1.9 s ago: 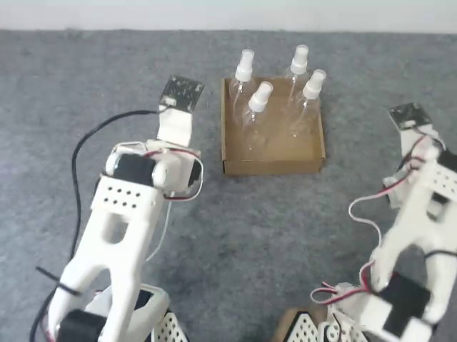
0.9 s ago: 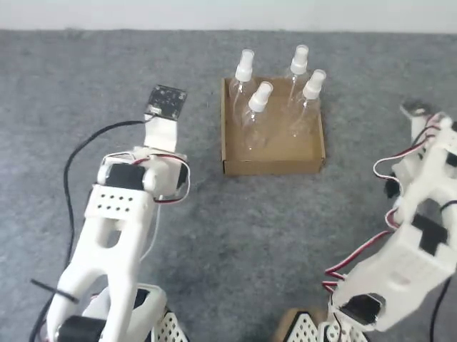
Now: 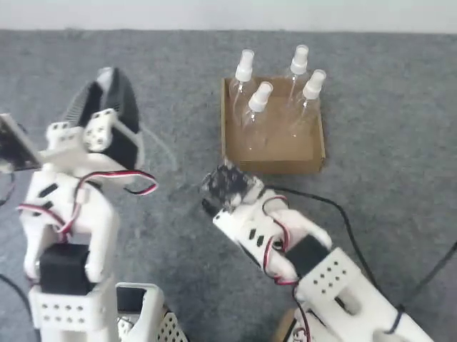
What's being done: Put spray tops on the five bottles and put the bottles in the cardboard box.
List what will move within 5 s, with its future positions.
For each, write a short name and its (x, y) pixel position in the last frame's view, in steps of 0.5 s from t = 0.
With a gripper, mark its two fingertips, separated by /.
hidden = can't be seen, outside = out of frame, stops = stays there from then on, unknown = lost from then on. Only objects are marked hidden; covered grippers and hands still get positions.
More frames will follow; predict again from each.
white spray top with tube: (130, 112) (161, 120) (172, 124) (176, 127) (187, 140) (200, 155) (208, 160) (215, 162) (216, 152) stops
clear plastic bottle: (220, 203) (219, 203) (219, 203) (219, 203) (220, 200) (220, 196) (224, 192) (228, 189) (228, 180) stops
left gripper: (95, 81)/(116, 68) (129, 86)/(151, 75) (142, 89)/(163, 79) (147, 93)/(168, 83) (163, 108)/(183, 102) (181, 125)/(201, 124) (190, 133)/(210, 134) (197, 139)/(217, 140) (190, 126)/(226, 134) (164, 100)/(201, 104) (164, 112)/(200, 117)
right gripper: (202, 202)/(228, 182) (200, 205)/(228, 184) (200, 206)/(228, 185) (201, 207)/(228, 185) (197, 205)/(221, 178) (192, 203)/(212, 169) (197, 196)/(217, 164) (205, 189)/(224, 160) (204, 177)/(228, 155) (203, 173)/(228, 154) (203, 173)/(229, 154)

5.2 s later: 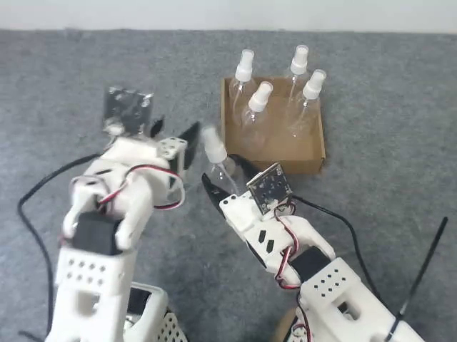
white spray top with tube: (217, 152) (224, 123) (222, 103) (227, 113) (248, 110) (268, 107) (283, 106) (283, 107) (283, 107) (282, 109) (284, 111)
clear plastic bottle: (227, 179) (232, 152) (229, 134) (234, 142) (251, 137) (269, 131) (280, 130) stops
left gripper: (164, 116)/(199, 122) (171, 152)/(209, 164) (197, 167)/(236, 190) (185, 159)/(218, 180) (172, 155)/(193, 167) (158, 151)/(168, 154) (153, 149)/(159, 149) stops
right gripper: (204, 173)/(229, 155) (209, 146)/(238, 131) (208, 129)/(240, 115) (213, 137)/(245, 123) (231, 128)/(264, 118) (249, 118)/(282, 112) (262, 115)/(296, 111) (262, 116)/(296, 113) stops

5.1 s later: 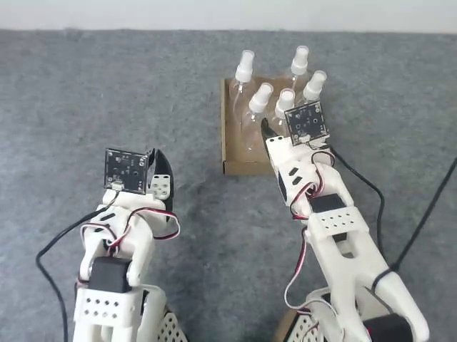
white spray top with tube: (284, 111) (283, 123) (283, 124) (283, 124) (283, 124) (285, 123) (287, 123) (287, 125) (286, 127) stops
clear plastic bottle: (281, 133) (281, 142) stops
right gripper: (264, 118)/(297, 114) (264, 129)/(296, 124) (264, 130)/(296, 125) (264, 130)/(296, 125) (264, 130)/(296, 125) (265, 130)/(300, 124) (267, 129)/(303, 124) (270, 127)/(309, 122) (271, 124)/(310, 118) (271, 112)/(310, 106) (281, 135)/(322, 127)

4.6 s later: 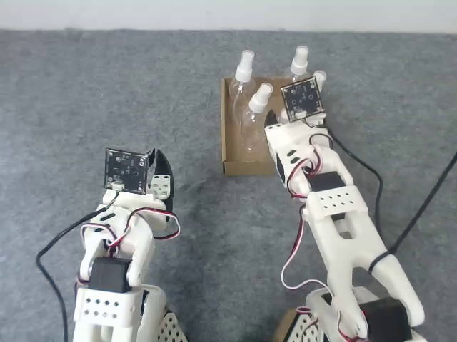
left gripper: (153, 149)/(159, 149) (152, 145)/(158, 145) (139, 143)/(144, 143) (126, 154)/(131, 154) (135, 176)/(140, 176) (138, 192)/(143, 191) (140, 207)/(146, 207) (141, 213)/(147, 213) stops
right gripper: (271, 110)/(310, 103) (284, 141)/(326, 133) (297, 179)/(341, 165) (306, 212)/(352, 193) (310, 220)/(354, 205) (314, 228)/(354, 213) (318, 235)/(355, 221) stops

